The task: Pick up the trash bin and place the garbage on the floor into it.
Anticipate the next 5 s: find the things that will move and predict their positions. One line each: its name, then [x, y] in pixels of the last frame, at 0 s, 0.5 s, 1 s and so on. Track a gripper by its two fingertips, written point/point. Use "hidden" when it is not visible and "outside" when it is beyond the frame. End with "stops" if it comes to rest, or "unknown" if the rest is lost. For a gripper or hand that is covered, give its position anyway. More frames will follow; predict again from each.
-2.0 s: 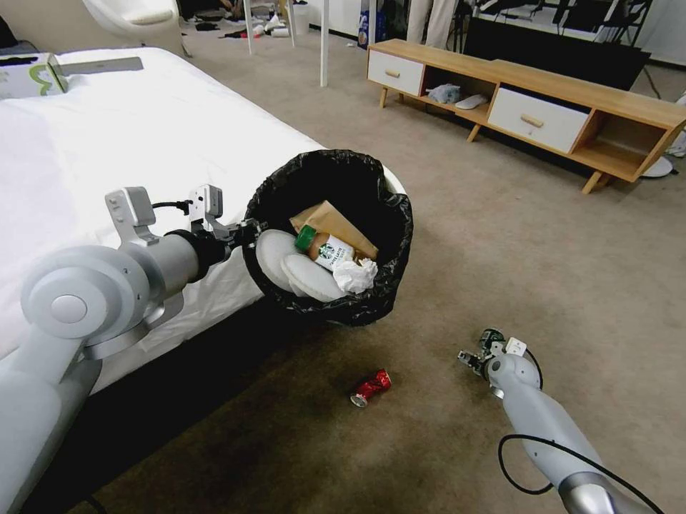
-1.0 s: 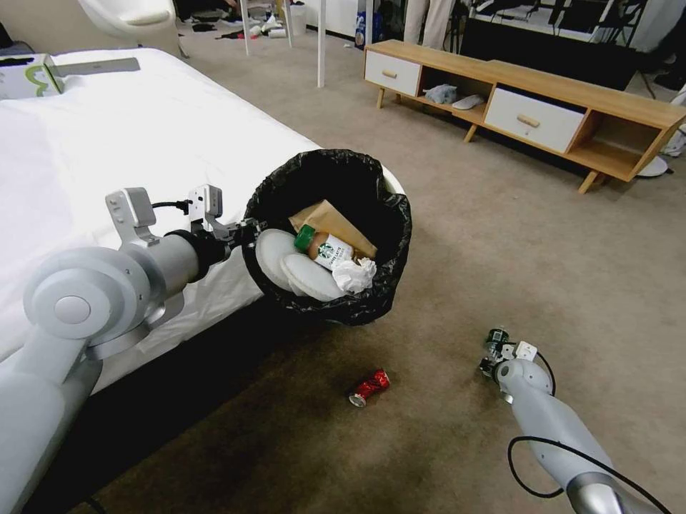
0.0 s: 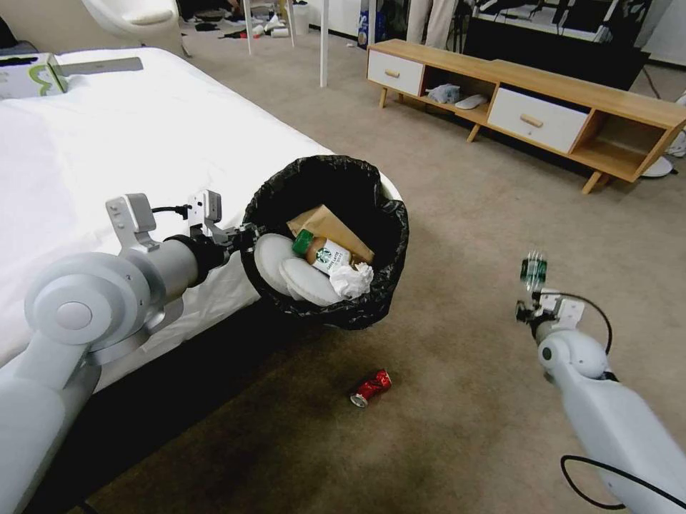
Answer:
trash bin with black liner: [326, 241] [334, 254] [346, 273] [363, 288] [374, 295] [379, 299] [379, 303] [375, 302] [371, 297] [365, 288] [357, 275]
clear plastic bottle with green label: [533, 278] [541, 186] [535, 101] [480, 93] [433, 141] [408, 195] [390, 231] [389, 261] [396, 281] [384, 272] [377, 258]
robot's left gripper: [268, 226]/[269, 226] [275, 235]/[276, 235] [288, 252]/[289, 252] [304, 268]/[305, 268] [327, 269]/[328, 269] [330, 266]/[331, 266] [328, 268]/[329, 268] [328, 268]/[329, 268] [321, 270]/[322, 270] [311, 265]/[312, 265] [300, 245]/[301, 245]
robot's right gripper: [532, 307]/[520, 304] [536, 213]/[523, 212] [525, 140]/[511, 144] [462, 139]/[452, 150] [417, 195]/[410, 208] [409, 241]/[403, 255] [404, 268]/[399, 280] [413, 250]/[399, 283] [425, 228]/[404, 273] [487, 122]/[454, 178] [558, 132]/[515, 161]

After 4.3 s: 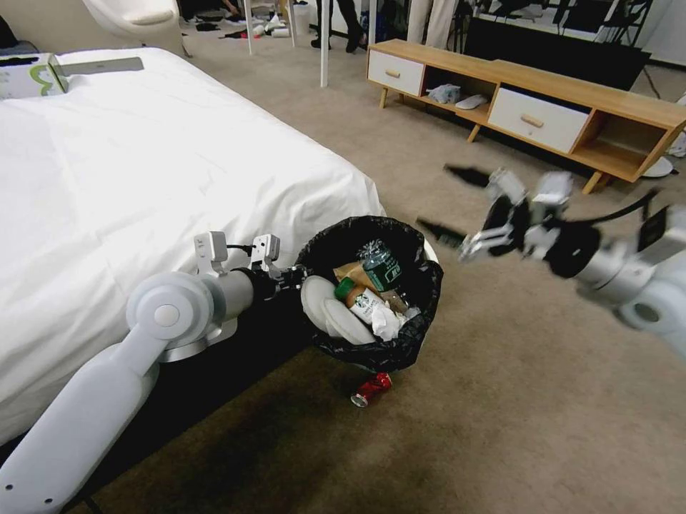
trash bin with black liner: [369, 293] [360, 280] [352, 267] [343, 254] [360, 262] [378, 260] [380, 258] [381, 257] stops
clear plastic bottle with green label: [387, 277] [380, 263] [373, 249] [367, 236] [385, 243] [404, 240] [405, 239] [407, 238] stops
crushed red soda can: [371, 388] [371, 388] [371, 388] [371, 388] [371, 388] [371, 388] [378, 388] [382, 389] [385, 390] [392, 392] [396, 393]
robot's left gripper: [316, 270]/[317, 270] [305, 256]/[306, 256] [293, 237]/[294, 237] [288, 233]/[289, 233] [303, 234]/[304, 234] [315, 225]/[316, 225] [317, 224]/[318, 224] stops
robot's right gripper: [447, 175]/[421, 227] [559, 86]/[517, 128] [515, 203]/[480, 224] [487, 239]/[455, 258] [475, 258]/[444, 277] [472, 265]/[442, 283] [468, 268]/[439, 286] [466, 268]/[437, 286] [466, 269]/[437, 288] stops

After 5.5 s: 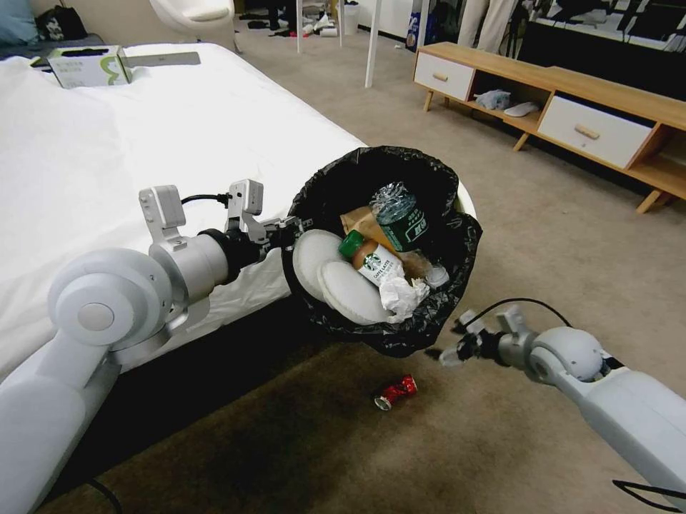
robot's right gripper: [455, 325]/[429, 345] [419, 347]/[396, 373] [412, 352]/[395, 381] [418, 351]/[412, 388] [411, 346]/[411, 384] [404, 345]/[405, 383] [387, 355]/[391, 392] [372, 362]/[376, 399] [386, 357]/[392, 395] [389, 362]/[399, 400] [394, 365]/[410, 402]

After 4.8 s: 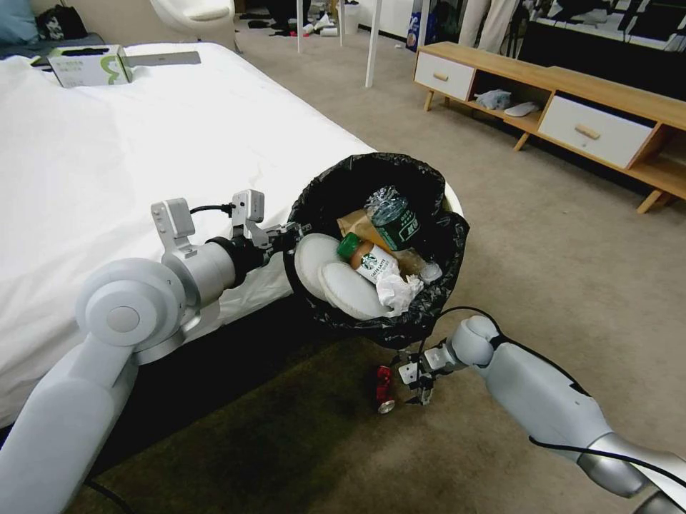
trash bin with black liner: [376, 251] [376, 251] [376, 252] [375, 253] [372, 251] [368, 249] [365, 247] [361, 248] [357, 248] [353, 248] [352, 249]
clear plastic bottle with green label: [400, 230] [400, 231] [400, 233] [399, 233] [395, 232] [392, 230] [389, 228] [386, 230] [383, 230] stops
robot's left gripper: [315, 222]/[316, 222] [315, 223]/[316, 223] [315, 224]/[316, 224] [315, 225]/[316, 225] [310, 222]/[311, 222] [306, 222]/[308, 222] [305, 219]/[306, 219] [302, 222]/[303, 222] [298, 220]/[299, 220] [296, 225]/[297, 224] [294, 226]/[296, 226]
robot's right gripper: [393, 365]/[408, 402] [402, 363]/[419, 399] [413, 359]/[430, 394] [406, 358]/[422, 393] [404, 351]/[419, 386] [419, 330]/[418, 366] [458, 285]/[427, 305] [432, 326]/[394, 323] [392, 356]/[354, 345] [384, 365]/[346, 355] [398, 366]/[362, 355]

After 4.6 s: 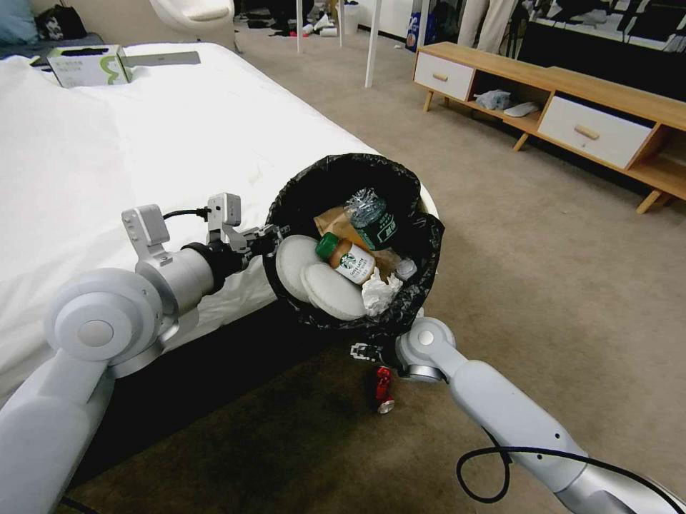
trash bin with black liner: [353, 248] [352, 250] [351, 251] [350, 253] [350, 254] [348, 255] [348, 256] [347, 259] [347, 259] [362, 283] [377, 307]
clear plastic bottle with green label: [379, 230] [379, 232] [379, 233] [378, 234] [378, 235] [376, 236] [376, 237] [375, 240] [375, 240] [388, 262] [401, 285]
crushed red soda can: [385, 389] [385, 389] [385, 389] [385, 389] [385, 389] [385, 389] [385, 389] [386, 390] [389, 383] [425, 347] [462, 311]
robot's left gripper: [295, 225]/[296, 225] [294, 226]/[295, 226] [293, 225]/[294, 225] [292, 226]/[293, 225] [291, 226]/[292, 226] [289, 227]/[291, 227] [289, 228]/[291, 228] [289, 231]/[290, 231] [289, 231]/[290, 231] [295, 238]/[296, 238] [313, 262]/[314, 262]
robot's right gripper: [387, 365]/[350, 355] [398, 367]/[363, 356] [397, 371]/[362, 360] [406, 373]/[372, 363] [405, 377]/[371, 369] [401, 380]/[367, 372] [404, 380]/[375, 373] [392, 380]/[381, 378] [394, 372]/[385, 370] [429, 343]/[420, 341] [469, 305]/[460, 303]

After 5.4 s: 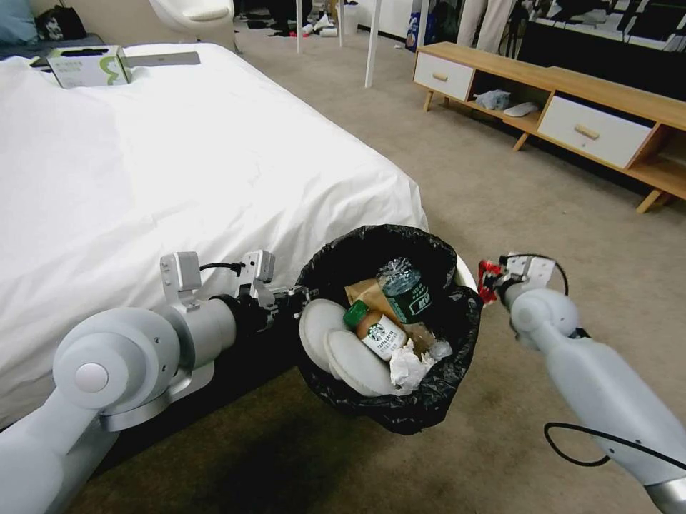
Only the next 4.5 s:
trash bin with black liner: [389, 327] [384, 328] [379, 329] [379, 333] [379, 333] [378, 328] [374, 324] [367, 319] [362, 315] [362, 315]
clear plastic bottle with green label: [412, 303] [407, 305] [403, 308] [402, 311] [402, 311] [394, 309] [390, 306] [385, 302] [379, 298] [379, 298]
crushed red soda can: [491, 282] [497, 216] [503, 150] [462, 144] [409, 192] [399, 241] [396, 251] [394, 248] [392, 242] [389, 240]
robot's left gripper: [323, 288]/[324, 288] [319, 293]/[320, 292] [316, 297]/[317, 297] [319, 302]/[321, 302] [321, 304]/[322, 304] [321, 301]/[322, 301] [320, 299]/[321, 299] [314, 294]/[315, 294] stops
robot's right gripper: [496, 276]/[486, 273] [523, 201]/[512, 199] [536, 117]/[523, 120] [483, 109]/[472, 122] [421, 165]/[413, 180] [408, 225]/[402, 236] [401, 244]/[397, 255] [403, 232]/[398, 243] [401, 227]/[396, 239] [401, 217]/[390, 239]

